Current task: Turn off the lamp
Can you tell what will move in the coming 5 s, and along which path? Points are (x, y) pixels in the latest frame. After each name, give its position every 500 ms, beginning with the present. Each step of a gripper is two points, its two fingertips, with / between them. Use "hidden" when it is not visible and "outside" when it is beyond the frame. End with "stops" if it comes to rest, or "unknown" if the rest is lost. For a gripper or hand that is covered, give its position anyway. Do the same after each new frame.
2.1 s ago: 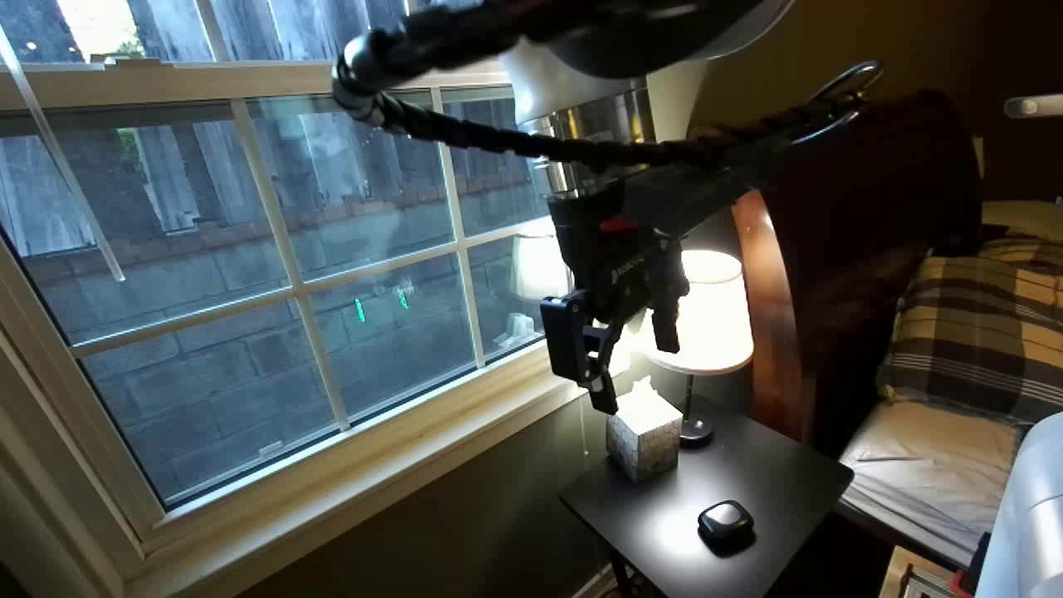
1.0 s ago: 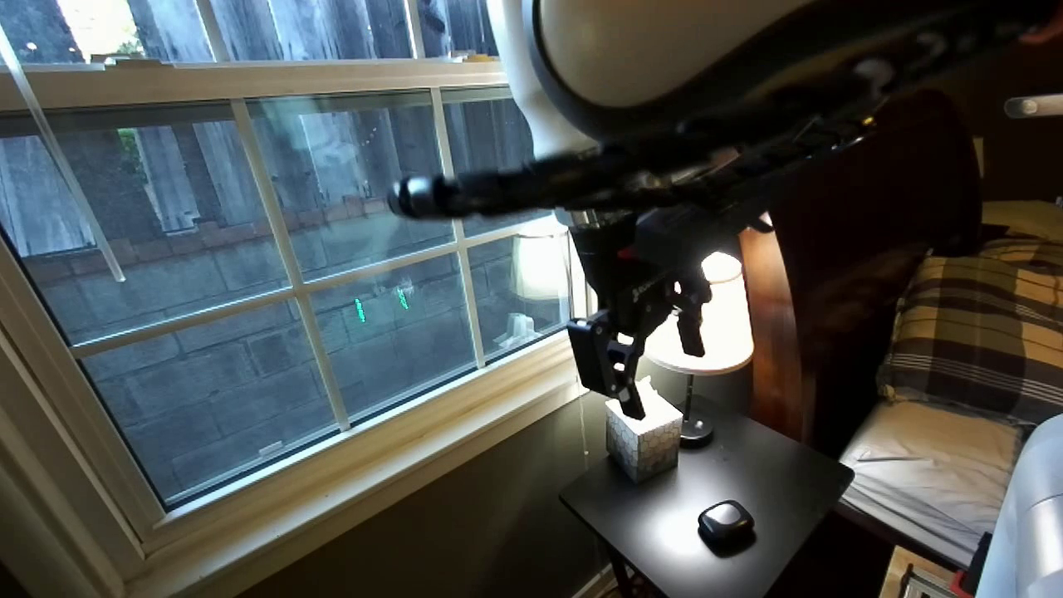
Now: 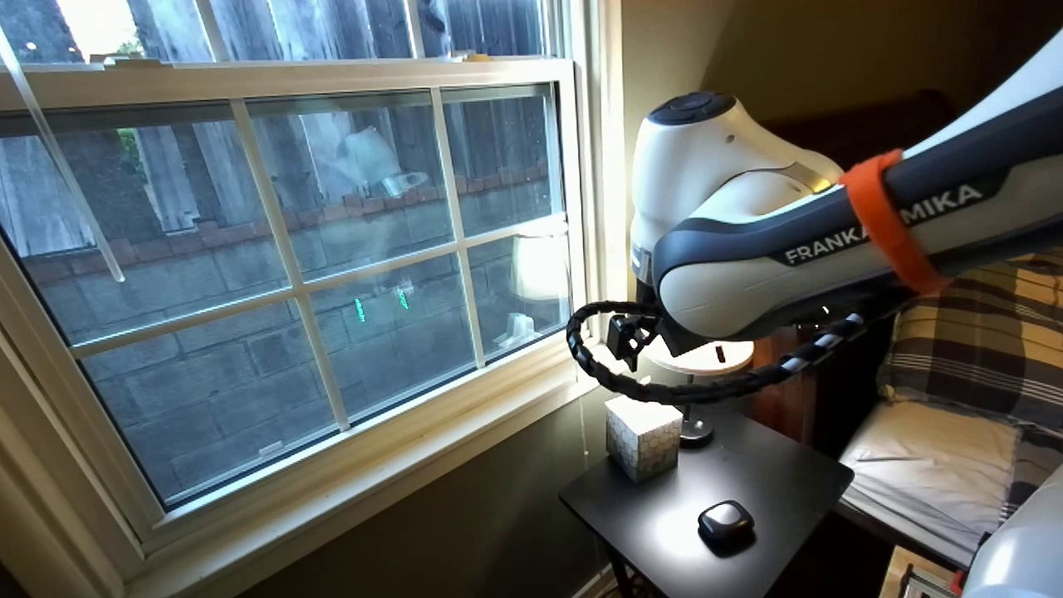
gripper: (687, 342)/(633, 366) (687, 342)/(633, 366) (696, 357)/(643, 380) (722, 389)/(671, 409) (740, 402)/(692, 420) (757, 393)/(713, 413) (767, 384)/(723, 406) (766, 381)/(723, 403) (774, 394)/(732, 415) (770, 401)/(732, 419) (758, 398)/(724, 415)

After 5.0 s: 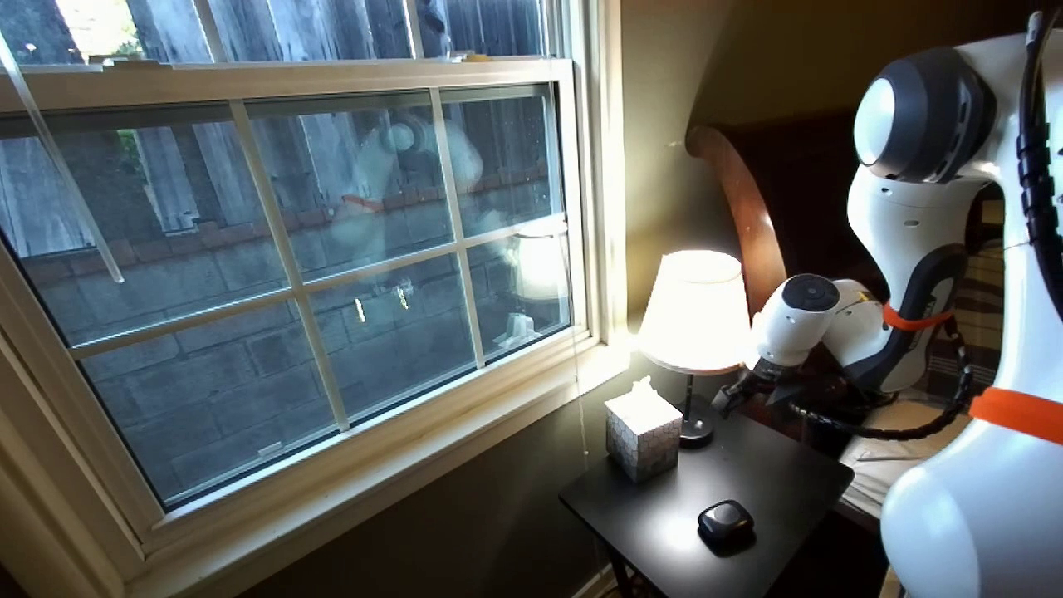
gripper: (758, 398)/(724, 415) (752, 397)/(719, 414) (765, 438)/(732, 456) (760, 430)/(730, 447) (753, 417)/(726, 433) (742, 412)/(721, 430) (714, 409)/(706, 419) (708, 413)/(703, 419) (707, 415)/(704, 419) (700, 418)/(700, 418) (695, 416)/(695, 416)

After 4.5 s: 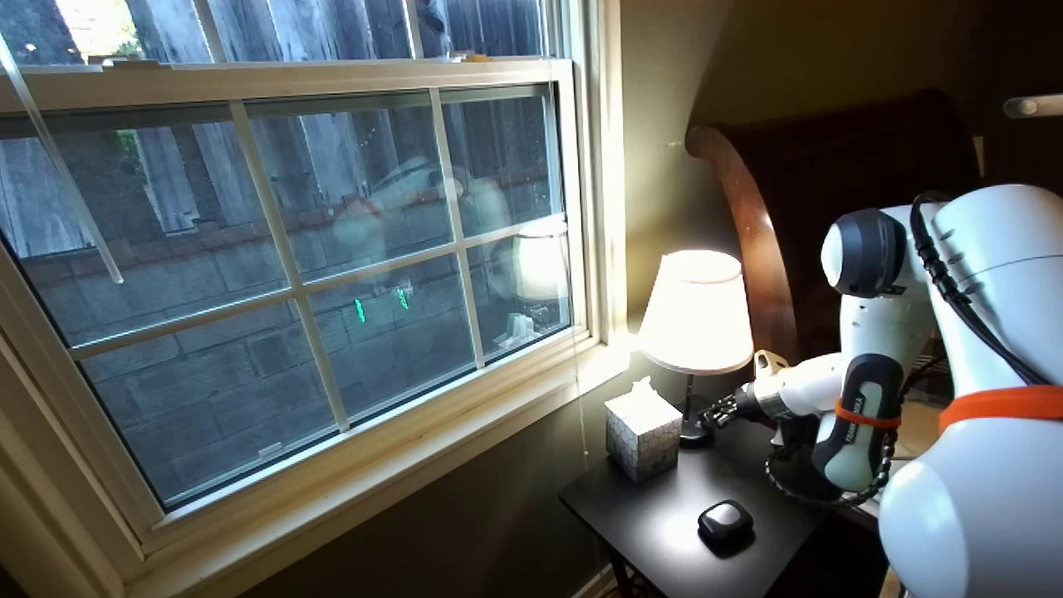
gripper: (700, 418)/(700, 418) (695, 417)/(695, 417) (696, 416)/(696, 416) (696, 417)/(696, 417) (696, 417)/(696, 417) (698, 420)/(698, 420) (699, 420)/(699, 420) (702, 414)/(702, 415) (704, 395)/(704, 395) (721, 392)/(721, 392) (750, 409)/(750, 410)

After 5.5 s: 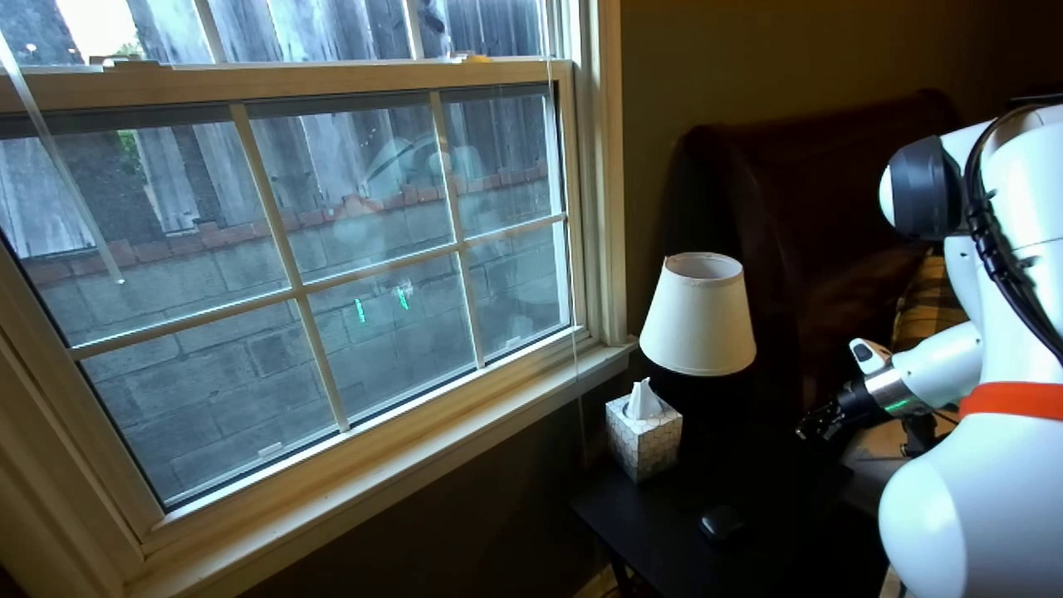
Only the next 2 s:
gripper: (788, 436)/(788, 437) (808, 453)/(805, 468) (772, 434)/(751, 453) (712, 428)/(674, 435) (672, 422)/(631, 431)

